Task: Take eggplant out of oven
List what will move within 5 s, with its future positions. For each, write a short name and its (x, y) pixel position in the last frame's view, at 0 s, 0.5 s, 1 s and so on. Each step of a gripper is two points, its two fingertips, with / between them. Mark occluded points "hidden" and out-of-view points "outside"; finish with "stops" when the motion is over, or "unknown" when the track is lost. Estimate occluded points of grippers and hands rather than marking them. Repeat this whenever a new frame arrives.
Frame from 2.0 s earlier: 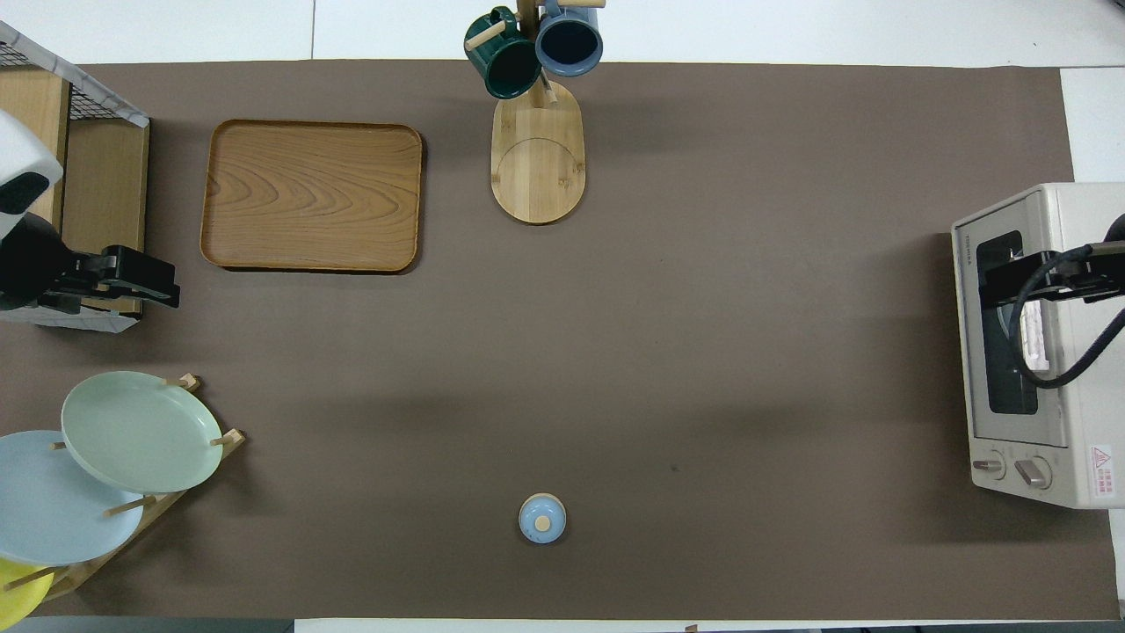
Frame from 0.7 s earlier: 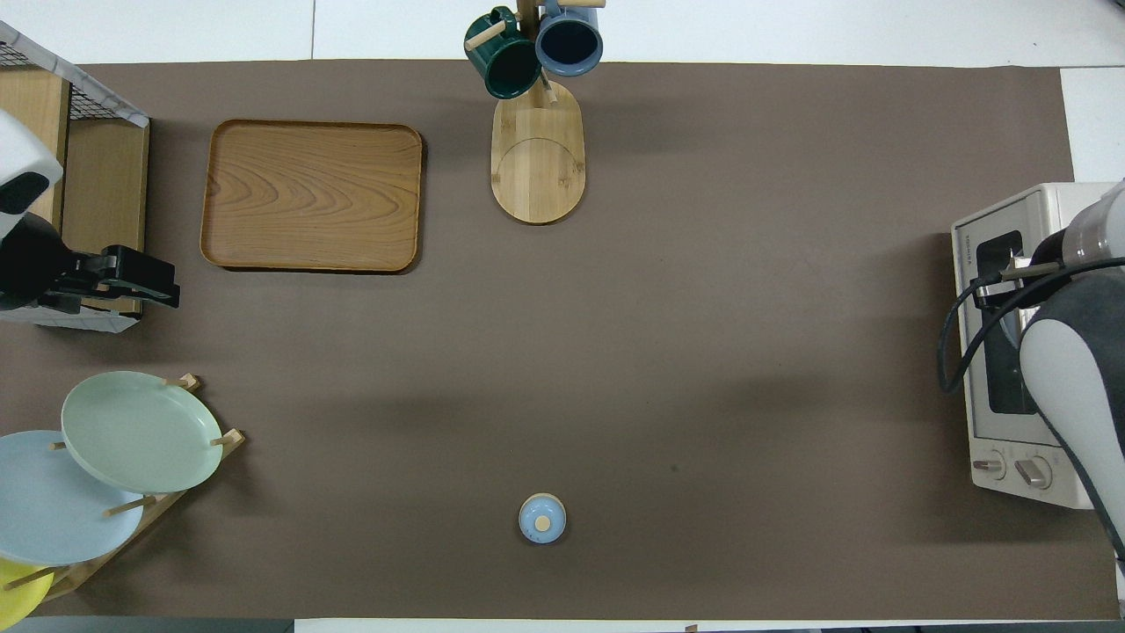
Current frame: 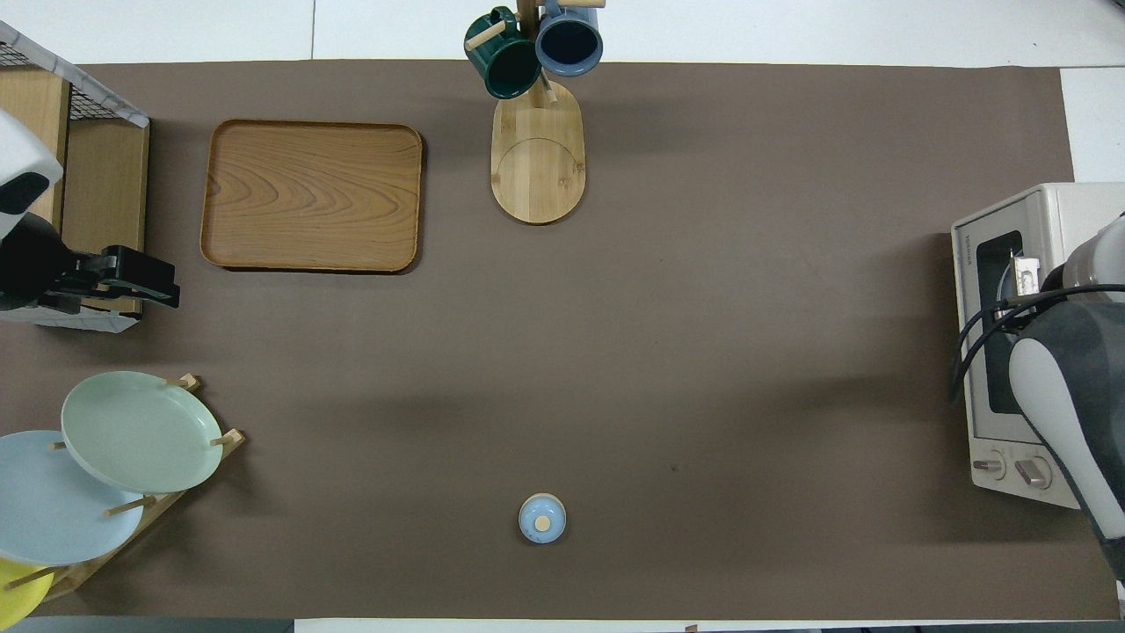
toaster oven door: (1011, 320) (991, 322) (936, 327) (917, 330) stops
light blue plate: hidden hidden hidden (1019, 308) (1019, 308) (1003, 303) (987, 300) (982, 306) (948, 314) (719, 335) (582, 352)
dark purple eggplant: hidden hidden hidden hidden hidden hidden hidden hidden hidden (661, 338) (606, 348)
robot's right gripper: (1028, 326)/(1027, 326) (995, 328)/(994, 328) (886, 317)/(886, 317) (845, 319)/(845, 319) (821, 321)/(819, 321) (947, 320)/(893, 324) (950, 327)/(908, 332) (931, 334)/(926, 335) (809, 336)/(808, 336) (644, 344)/(643, 344) (503, 368)/(501, 368)

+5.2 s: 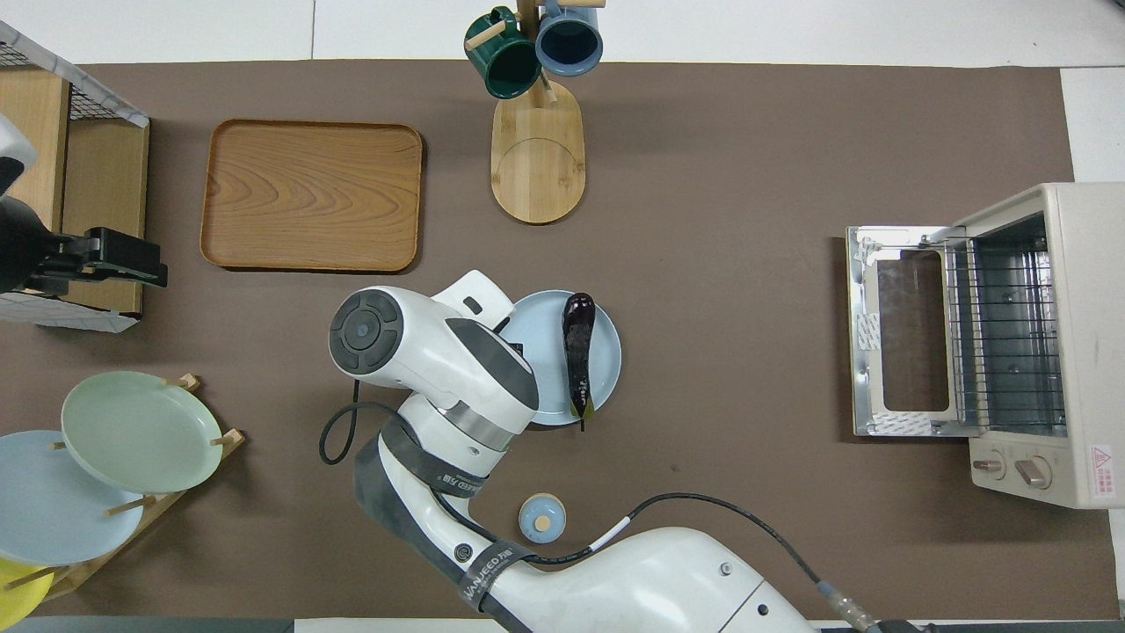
toaster oven door: (911, 331) (911, 331) (911, 331) (911, 331) (911, 331) (911, 331) (918, 329) (948, 326) (985, 322) (1011, 320) (1011, 320)
light blue plate: (556, 357) (543, 343) stops
dark purple eggplant: (578, 353) (546, 343) (536, 339) (536, 339) (536, 339) (536, 339) (535, 340) (518, 330) (480, 292) (378, 232) (317, 200)
robot's left gripper: (155, 274)/(62, 282) (155, 269)/(61, 278) (158, 264)/(65, 272) (254, 253)/(169, 259) (466, 252)/(397, 269) (543, 291)/(485, 313) (547, 307)/(495, 328) (536, 316)/(513, 325) (500, 260)/(475, 271) (345, 188)/(321, 196) (322, 166)/(298, 172)
robot's right gripper: (495, 360)/(494, 360) (478, 334)/(459, 333) (594, 286)/(593, 286) (756, 312)/(756, 312) (810, 327)/(809, 327) (835, 328)/(834, 328) (855, 320)/(854, 320) (978, 304)/(977, 304) (1038, 314)/(1001, 324) (1018, 287)/(932, 305) (1023, 288)/(931, 306)

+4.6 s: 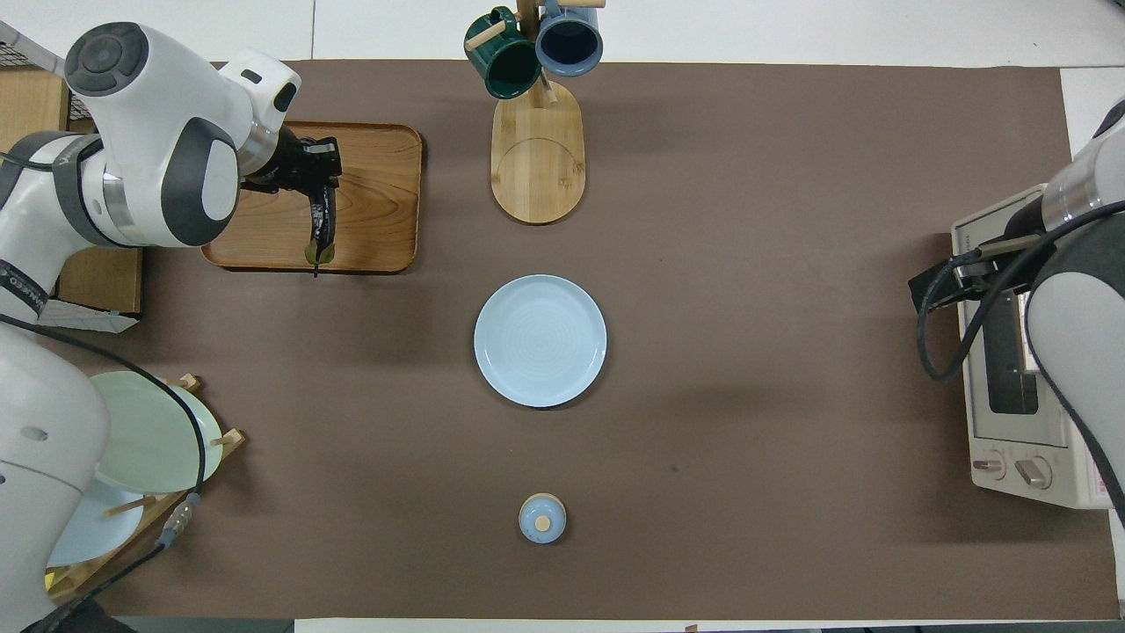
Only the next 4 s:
robot's left gripper: (330, 178)/(306, 185) (323, 166)/(300, 171) (326, 165)/(291, 171) (316, 147)/(254, 159) (229, 172)/(148, 185) (193, 266)/(101, 279) (207, 317)/(118, 330) (184, 309)/(91, 322) (187, 308)/(95, 322)
robot's right gripper: (1015, 284)/(924, 303) (1022, 289)/(930, 307) (1028, 293)/(935, 310) (1045, 284)/(951, 300) (1067, 283)/(972, 291) stops

